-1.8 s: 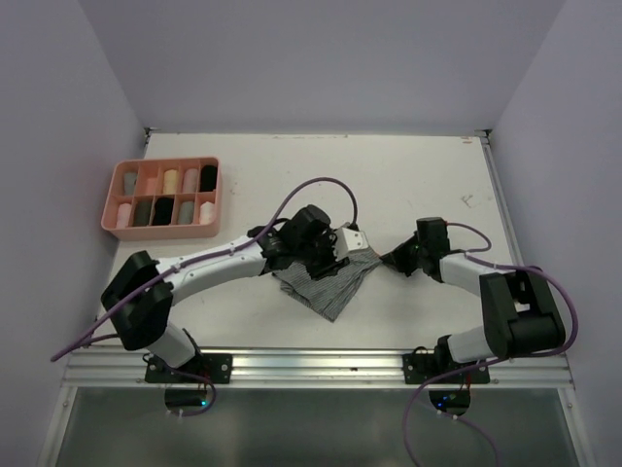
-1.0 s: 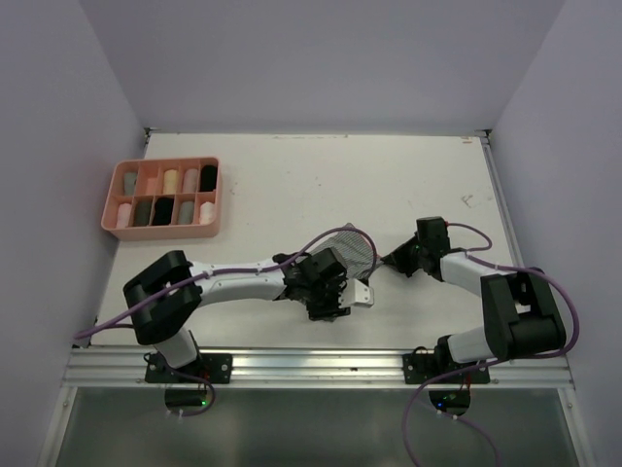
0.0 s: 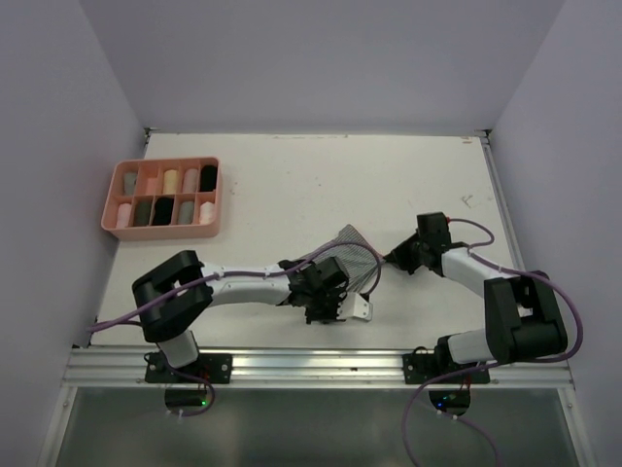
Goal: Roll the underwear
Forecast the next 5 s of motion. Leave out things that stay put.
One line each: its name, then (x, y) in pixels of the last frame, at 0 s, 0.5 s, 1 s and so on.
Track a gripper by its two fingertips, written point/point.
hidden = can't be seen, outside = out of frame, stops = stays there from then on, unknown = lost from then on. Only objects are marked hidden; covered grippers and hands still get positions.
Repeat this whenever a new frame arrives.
robot's left gripper: (328, 321)/(328, 321) (323, 320)/(322, 327) (331, 299)/(331, 305) (323, 305)/(324, 310) (322, 309)/(323, 311) (318, 305)/(318, 306) (320, 309)/(320, 310) (320, 307)/(320, 307) (336, 304)/(336, 304) (345, 321)/(345, 321) (349, 326)/(349, 329)

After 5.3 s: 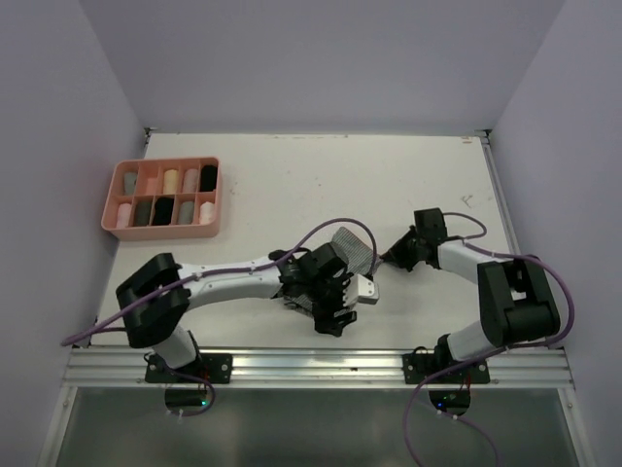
grey striped underwear: (331, 278) (331, 278) (331, 278) (329, 280) (330, 258) (333, 244) (336, 243) (336, 243) (337, 244) (338, 245) (339, 250)
robot's left gripper: (341, 310)/(341, 335) (290, 239)/(299, 253) (284, 269)/(291, 275) (273, 265)/(279, 272) (287, 259)/(292, 261) (285, 232)/(294, 235) (274, 260)/(281, 261) (290, 261)/(295, 261) (290, 259)/(290, 259) (278, 252)/(278, 252) (290, 259)/(290, 259)
robot's right gripper: (383, 258)/(383, 258) (377, 244)/(387, 254) (360, 239)/(364, 242) (343, 285)/(345, 286) (331, 269)/(332, 271) (350, 249)/(352, 251) (352, 250)/(353, 252) (352, 251)/(354, 253) (355, 252)/(357, 253) (359, 255)/(360, 256) (355, 258)/(360, 262)

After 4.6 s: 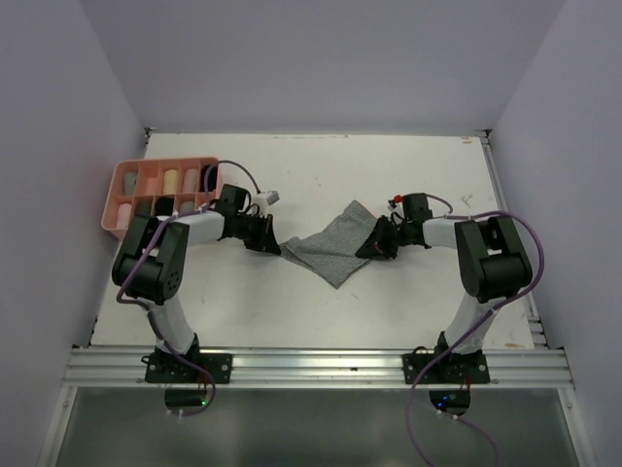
grey striped underwear: (337, 245) (339, 252) (341, 256) (341, 258) (342, 260) (342, 260) (342, 260) (343, 258) (342, 257) (340, 256) (328, 258)
robot's left gripper: (279, 252)/(279, 252) (291, 259)/(291, 259) (289, 260)/(289, 260) (280, 258)/(284, 261) (282, 244)/(288, 248) (287, 247)/(293, 250) (292, 259)/(292, 259) (286, 264)/(286, 265) (281, 223)/(291, 234) (308, 257)/(312, 261) (297, 233)/(302, 240)
robot's right gripper: (357, 255)/(360, 257) (353, 258)/(358, 262) (335, 286)/(339, 288) (332, 288)/(336, 290) (323, 247)/(330, 249) (352, 214)/(358, 218) (355, 222)/(361, 225) (355, 221)/(360, 224) (352, 201)/(358, 205) (368, 247)/(370, 249) (353, 272)/(357, 275)

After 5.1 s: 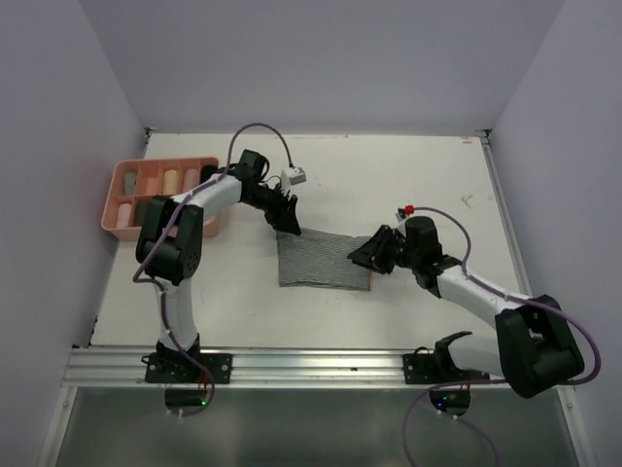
grey striped underwear: (324, 259) (324, 259) (325, 261) (324, 261) (324, 261) (321, 260) (309, 257) (305, 261) stops
robot's left gripper: (297, 224)/(301, 232) (301, 242)/(304, 245) (303, 247)/(306, 248) (298, 240)/(302, 243) (296, 257)/(300, 259) (290, 245)/(294, 250) (274, 242)/(278, 255) (258, 246)/(258, 267) (252, 227)/(252, 253) (250, 224)/(250, 250) (255, 258)/(248, 282)
robot's right gripper: (349, 255)/(353, 259) (342, 243)/(345, 246) (353, 250)/(355, 253) (355, 248)/(358, 251) (351, 275)/(353, 277) (357, 251)/(361, 253) (330, 280)/(335, 280) (327, 281)/(340, 274) (325, 314)/(332, 298) (343, 314)/(346, 298) (344, 308)/(344, 307)

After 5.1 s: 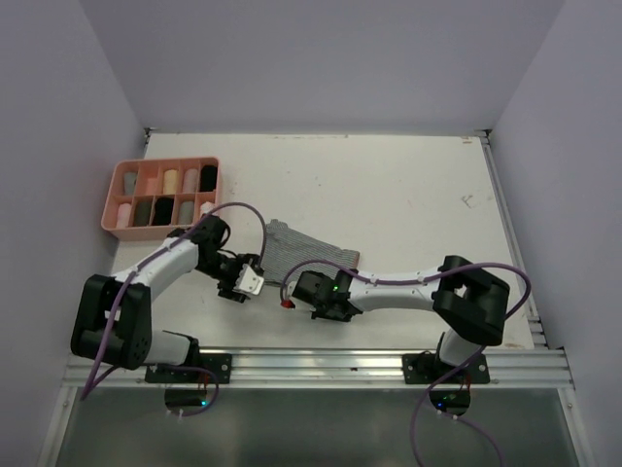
grey striped underwear: (305, 262) (305, 262) (306, 260) (306, 259) (304, 258) (298, 265) (294, 269) (295, 265) (299, 253) (305, 241) (306, 228)
robot's left gripper: (260, 274)/(251, 297) (266, 272)/(261, 284) (264, 276)/(264, 276) (263, 277)/(263, 277) (263, 277)/(263, 277) (256, 282)/(256, 282) (253, 275)/(253, 275) (257, 257)/(257, 257) (272, 225)/(272, 225) (282, 221)/(282, 221) (285, 204)/(286, 216)
robot's right gripper: (344, 307)/(344, 307) (342, 306)/(342, 306) (342, 300)/(342, 300) (337, 300)/(341, 288) (332, 300)/(334, 292) (330, 300)/(331, 300) (329, 307)/(329, 307) (327, 306)/(327, 306) (332, 282)/(332, 282) (338, 263)/(338, 263) (343, 224)/(346, 226)

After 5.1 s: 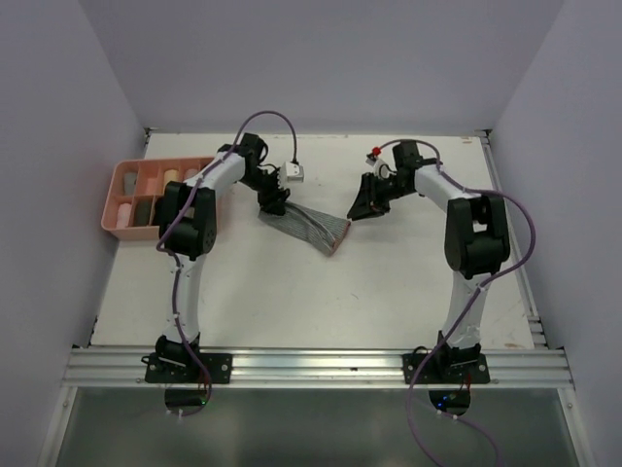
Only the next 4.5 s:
grey striped underwear: (306, 226) (304, 228) (302, 231) (303, 232) (307, 239) (305, 251) (300, 265) stops
robot's left gripper: (285, 203)/(286, 215) (280, 187)/(287, 209) (252, 153)/(271, 175) (243, 225)/(262, 241) (250, 225)/(270, 238) (283, 215)/(300, 230) (313, 204)/(327, 219) (274, 172)/(293, 190) (260, 256)/(271, 273) (264, 268)/(274, 284)
robot's right gripper: (348, 217)/(352, 219) (339, 221)/(344, 222) (328, 262)/(331, 263) (331, 217)/(332, 217) (330, 239)/(330, 239) (319, 285)/(320, 285) (321, 269)/(323, 269) (325, 270)/(325, 270) (303, 287)/(303, 287) (298, 307)/(298, 307)

